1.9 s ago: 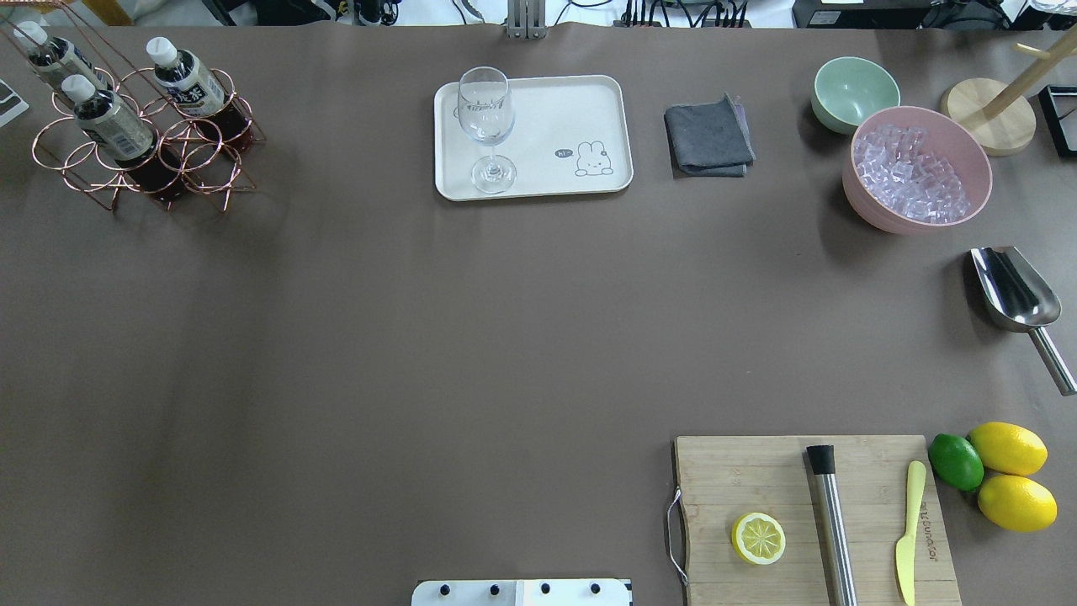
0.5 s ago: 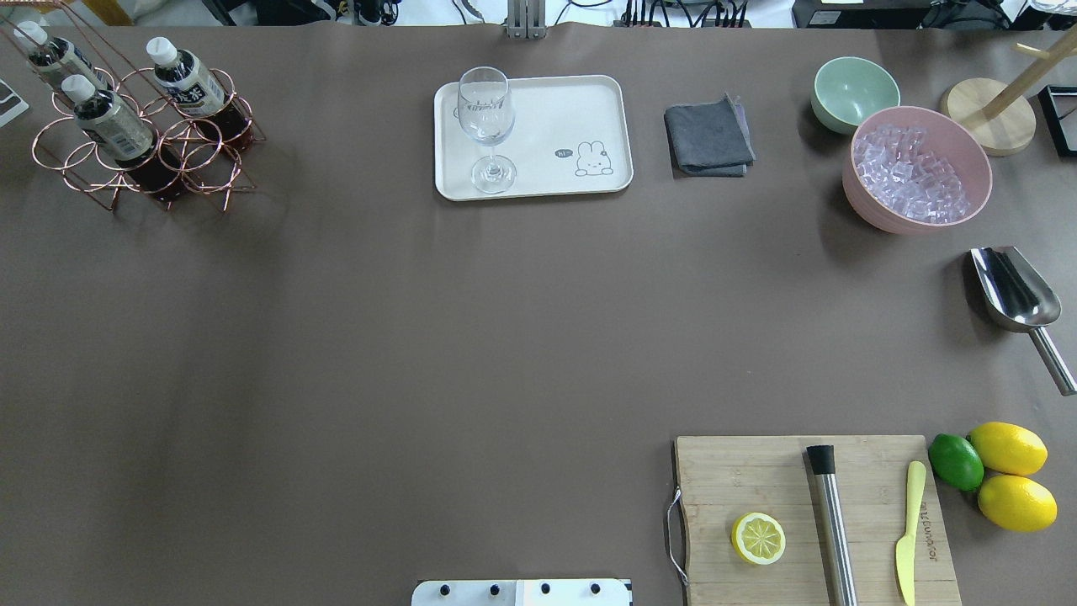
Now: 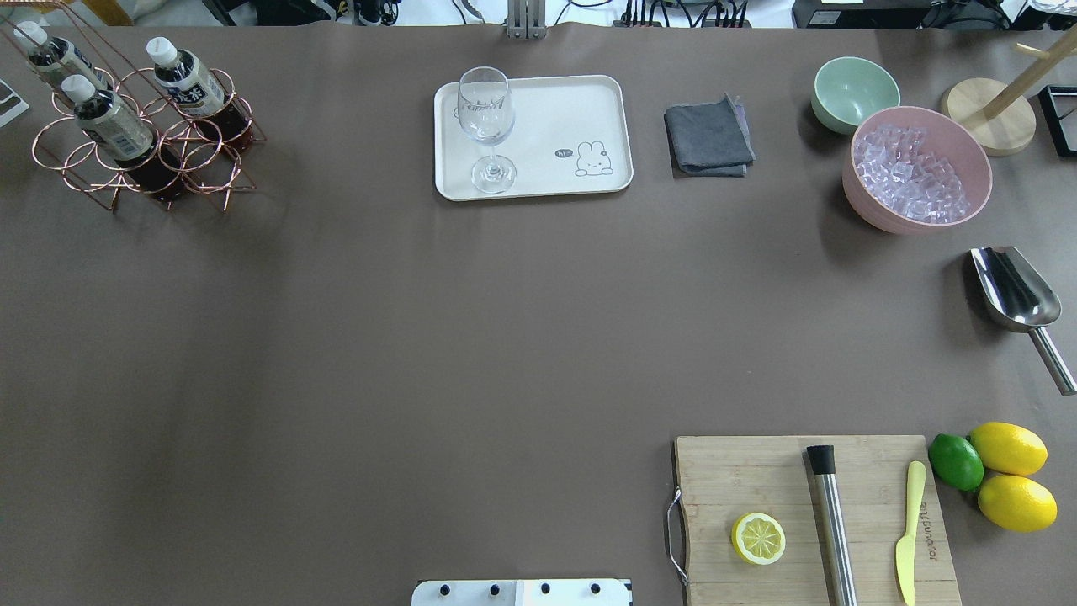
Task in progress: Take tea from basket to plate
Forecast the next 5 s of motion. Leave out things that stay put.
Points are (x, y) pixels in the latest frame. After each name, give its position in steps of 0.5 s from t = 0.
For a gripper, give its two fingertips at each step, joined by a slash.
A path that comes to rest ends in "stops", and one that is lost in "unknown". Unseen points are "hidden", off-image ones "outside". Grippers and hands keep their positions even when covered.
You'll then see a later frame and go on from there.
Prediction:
tea bottle with white cap: (126, 140) (126, 140) (126, 140) (126, 140) (126, 140) (126, 140) (126, 140) (126, 140) (126, 139) (126, 137) (98, 125)
tea bottle with white cap: (76, 81) (76, 81) (76, 81) (76, 81) (76, 81) (76, 81) (76, 81) (76, 81) (76, 80) (76, 78) (52, 61)
robot's left gripper: outside outside outside outside outside outside outside outside (7, 23)/outside (23, 11)/outside outside

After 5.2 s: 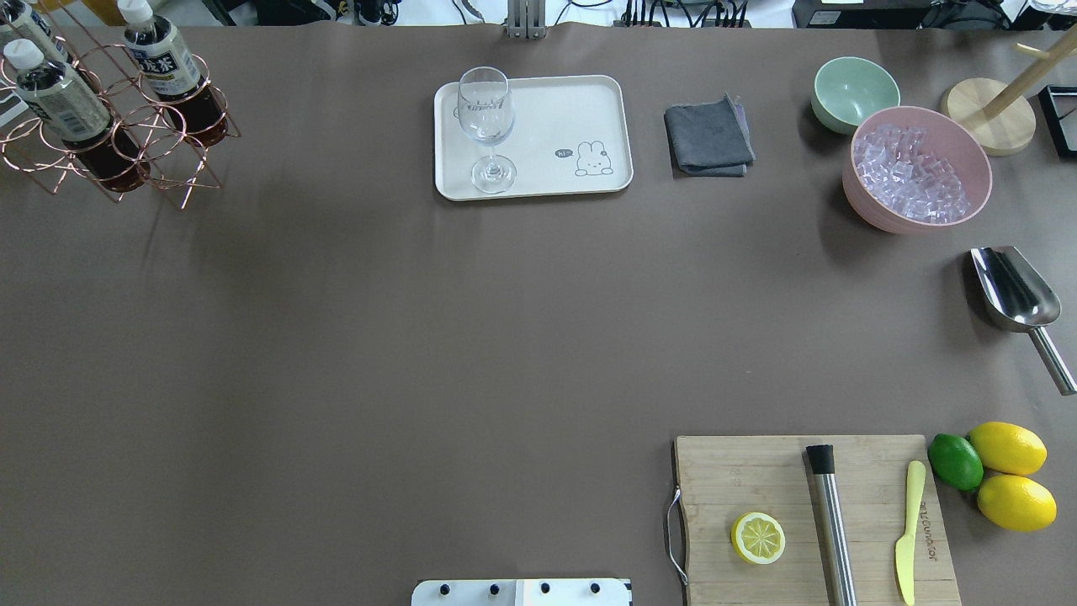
copper wire basket: (108, 108) (99, 133) (98, 168) (152, 166) (218, 182) (276, 195) (362, 237) (414, 261) (450, 283) (481, 289) (492, 294)
tea bottle with white cap: (175, 72) (172, 95) (176, 127) (240, 119) (304, 143) (355, 149) (436, 192) (481, 210) (515, 234) (542, 236) (554, 244)
tea bottle with white cap: (79, 118) (69, 146) (62, 182) (134, 185) (208, 207) (266, 218) (358, 263) (408, 283) (447, 304) (481, 310) (489, 315)
tea bottle with white cap: (37, 50) (21, 71) (17, 101) (71, 101) (129, 123) (186, 143) (276, 198) (329, 220) (370, 245) (400, 254) (410, 260)
robot's left gripper: outside outside outside (19, 37)/(29, 16) (104, 54)/(112, 32) (222, 109)/(228, 87) (298, 137)/(302, 115) (356, 163)/(359, 142) (423, 196)/(424, 176) (455, 199)/(454, 180) (489, 211)/(488, 191)

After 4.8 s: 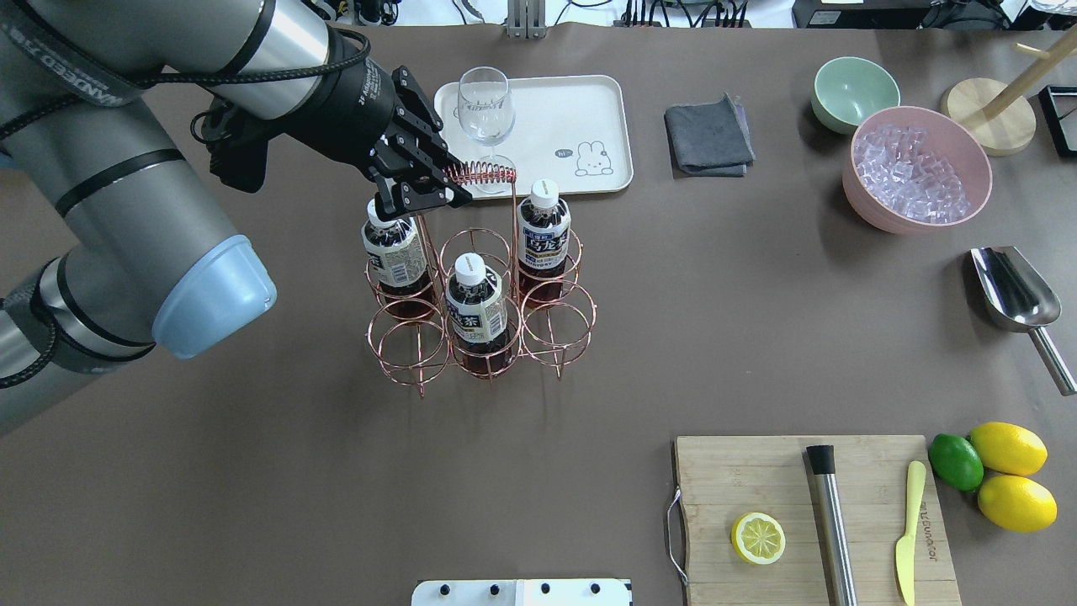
copper wire basket: (480, 293) (511, 297) (513, 308) (520, 304) stops
tea bottle with white cap: (544, 244) (571, 243) (576, 258) (582, 255) stops
tea bottle with white cap: (478, 315) (508, 316) (511, 328) (517, 323) stops
tea bottle with white cap: (399, 259) (429, 262) (435, 271) (444, 266) stops
robot's left gripper: (476, 205)/(475, 185) (503, 224)/(502, 204) stops
robot's right gripper: outside outside outside outside outside outside (1043, 198)/outside (830, 161)/(900, 182) (672, 144)/(743, 171) (584, 163)/(655, 190) (548, 175)/(618, 199)

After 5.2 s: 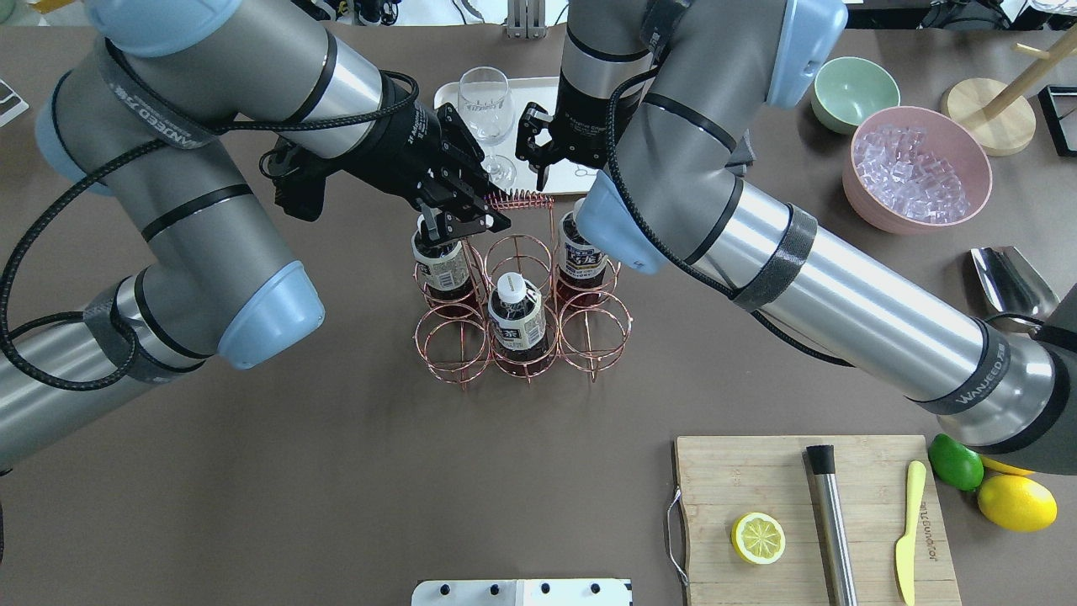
copper wire basket: (522, 301) (522, 301) (522, 301) (522, 301) (517, 304) (516, 305) (520, 277) (511, 262) (500, 249) (390, 265) (286, 267)
tea bottle with white cap: (584, 253) (584, 253) (585, 251) (585, 249) (597, 235) (625, 194) (609, 122) (607, 108) (609, 104) (594, 98) (579, 103)
tea bottle with white cap: (518, 322) (518, 322) (518, 322) (518, 322) (513, 327) (513, 328) (519, 298) (509, 284) (497, 275) (384, 288) (276, 293)
tea bottle with white cap: (444, 264) (444, 264) (444, 264) (444, 264) (443, 264) (443, 264) (438, 248) (425, 234) (411, 221) (301, 228) (202, 233)
robot's left gripper: (505, 226)/(505, 207) (504, 227)/(504, 208) (503, 227)/(503, 208) (503, 227)/(503, 208) (503, 227)/(503, 208) (503, 226)/(502, 208) (494, 202)/(494, 183) (473, 172)/(472, 152) (406, 188)/(406, 167) (281, 199)/(284, 177) (165, 159)/(171, 139)
robot's right gripper: (544, 186)/(612, 208) (551, 206)/(603, 222) (564, 214)/(597, 224) (576, 221)/(603, 228) (592, 213)/(623, 219) (630, 130)/(662, 134) (609, 67)/(637, 71) (603, 61)/(629, 65) (604, 58)/(628, 61) (590, 54)/(614, 56) (576, 61)/(600, 64)

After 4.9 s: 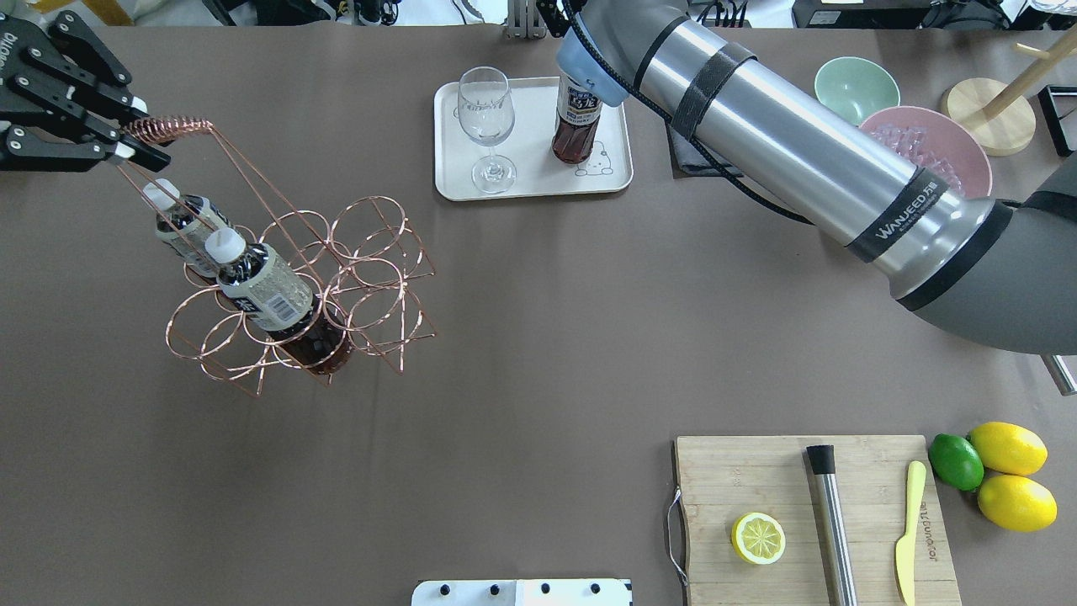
copper wire basket: (293, 276) (231, 191) (206, 180) (174, 160) (137, 128) (128, 113) (143, 89) (136, 111) (128, 138) stops
tea bottle with white cap: (283, 303) (220, 218) (190, 202) (155, 173) (117, 134) (108, 118) (123, 103) (114, 123) (105, 148) (107, 148) (111, 155)
tea bottle with white cap: (209, 242) (149, 154) (133, 145) (105, 118) (66, 77) (52, 60) (66, 40) (66, 66) (67, 95) stops
robot's left gripper: (178, 169)/(184, 148) (97, 98)/(103, 78) (82, 57)/(87, 39) (44, 0)/outside outside outside outside outside outside outside outside
robot's right gripper: (577, 61)/(601, 63) (563, 58)/(607, 62) (542, 48)/(610, 55) (614, 106)/(687, 110) (816, 183)/(891, 179) (1034, 246)/outside outside outside outside outside outside

